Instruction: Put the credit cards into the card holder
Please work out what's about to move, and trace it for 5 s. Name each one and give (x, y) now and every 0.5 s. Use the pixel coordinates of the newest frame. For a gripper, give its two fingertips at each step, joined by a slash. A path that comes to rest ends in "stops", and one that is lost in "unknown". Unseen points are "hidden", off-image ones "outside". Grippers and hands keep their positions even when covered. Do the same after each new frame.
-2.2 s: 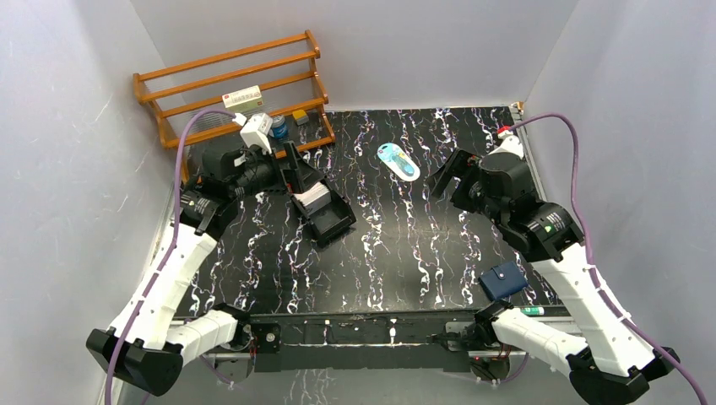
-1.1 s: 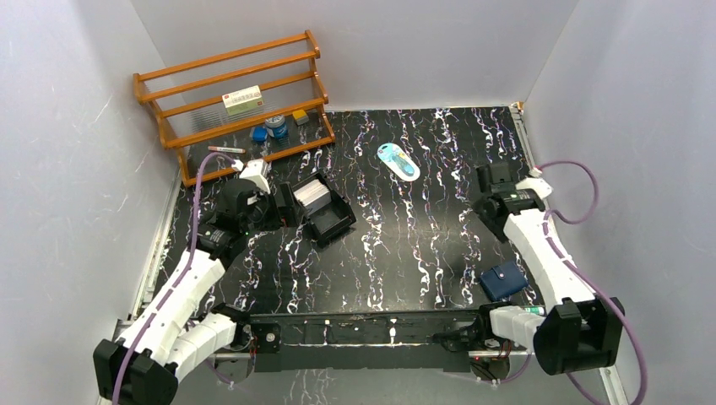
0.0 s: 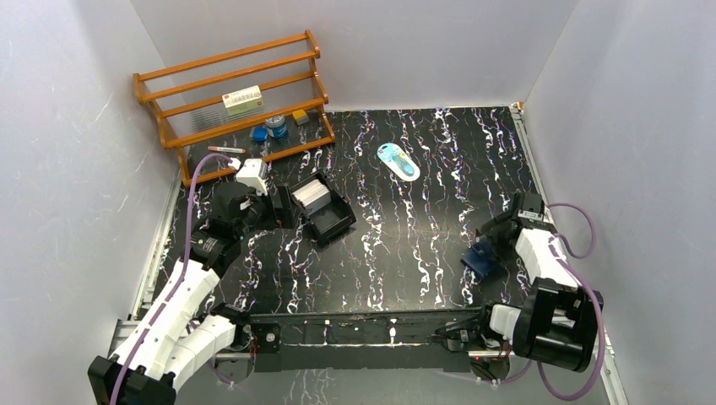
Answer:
blue card holder: (482, 257) (406, 259) (404, 260) (400, 259) (393, 253) (389, 249) (386, 253) (386, 257) (386, 261) (377, 264) (371, 263)
robot's left gripper: (268, 206)/(300, 207) (267, 206)/(299, 207) (287, 206)/(306, 206) (320, 216)/(333, 217) (347, 241)/(362, 243) (360, 247)/(377, 249) (371, 251)/(390, 254) (377, 249)/(381, 251) (369, 250)/(370, 250) (379, 249)/(380, 249) (366, 251)/(367, 251)
robot's right gripper: (477, 237)/(489, 257) (422, 234)/(436, 244) (395, 249)/(407, 253) (409, 255)/(419, 260) (404, 254)/(409, 257) (403, 245)/(403, 245) (399, 247)/(399, 247) (398, 250)/(398, 250) (398, 251)/(399, 252) (396, 241)/(410, 247) (391, 253)/(403, 259)

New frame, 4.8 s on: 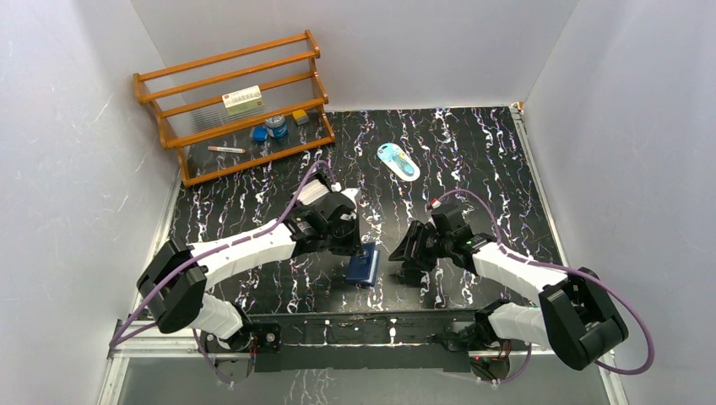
blue card holder: (362, 265) (387, 260) (392, 265) (368, 274) (371, 273) (375, 273) (377, 273) (377, 273) (376, 273) (381, 273) (383, 274)
robot's left gripper: (361, 250)/(362, 250) (384, 241)/(385, 240) (367, 256)/(368, 256) (344, 269)/(346, 269) (357, 261)/(358, 261) (359, 261)/(360, 261) (360, 261)/(361, 261) (356, 261)/(357, 261) (354, 263)/(358, 263) (354, 265)/(372, 261) (363, 261)/(383, 259)
robot's right gripper: (390, 257)/(402, 264) (395, 243)/(408, 251) (401, 243)/(416, 251) (393, 251)/(404, 257) (375, 256)/(393, 262) (367, 258)/(386, 264) (376, 260)/(389, 263) (382, 258)/(390, 260) stops

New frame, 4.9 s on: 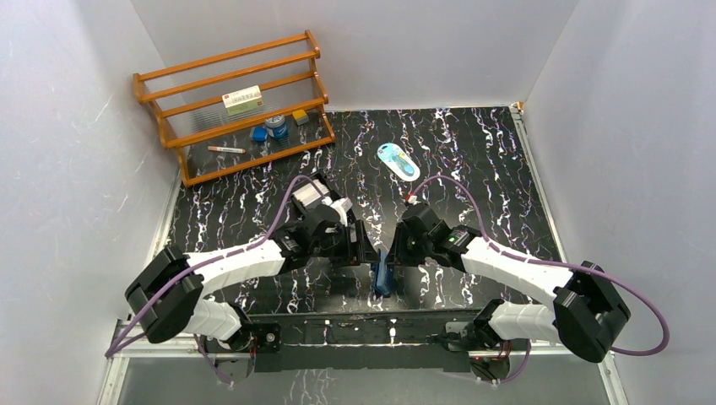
blue card holder: (383, 274) (382, 274) (378, 274) (371, 271) (360, 275) (353, 280) (336, 280) (322, 279) stops
robot's left gripper: (360, 262)/(379, 259) (365, 264)/(381, 262) (372, 264)/(374, 263) (360, 257)/(361, 257) (349, 262)/(351, 262) (332, 269)/(333, 268) (315, 269)/(317, 269) (301, 269)/(303, 269) stops
robot's right gripper: (387, 261)/(390, 261) (386, 261)/(390, 262) (386, 260)/(393, 261) (383, 254)/(392, 256) (356, 253)/(362, 255) (362, 272)/(369, 273) (342, 227)/(353, 221) (332, 209)/(335, 189) (329, 211)/(325, 192) (324, 204)/(319, 186) (322, 198)/(318, 185)

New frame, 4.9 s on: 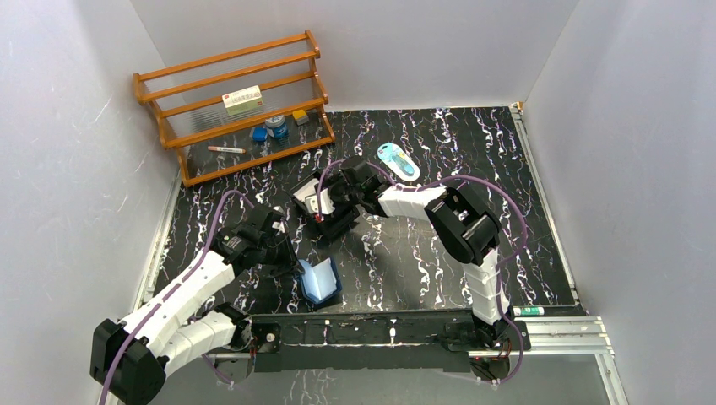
blue card holder: (320, 281) (321, 280) (322, 279) (323, 278) (339, 266) (353, 258) (354, 264) stops
black card box: (324, 208) (317, 201) (309, 193) (301, 185) stops
silver credit card: hidden hidden hidden (303, 188) (332, 201) (358, 221) (366, 256) (368, 263) (362, 260) (352, 257) (361, 262)
robot's left gripper: (301, 271)/(303, 270) (302, 270)/(303, 269) (302, 270)/(304, 269) (302, 270)/(304, 269) (306, 266)/(308, 265) (331, 247)/(332, 246) (339, 254)/(340, 253) (330, 261)/(331, 260) stops
robot's right gripper: (323, 202)/(318, 186) (322, 196)/(319, 186) (319, 190)/(317, 184) (319, 189)/(319, 189) (325, 183)/(325, 183) (351, 182)/(351, 182) (368, 254)/(368, 254) (375, 268)/(375, 268) (378, 271)/(378, 271) (363, 261)/(363, 261) (360, 260)/(360, 260)

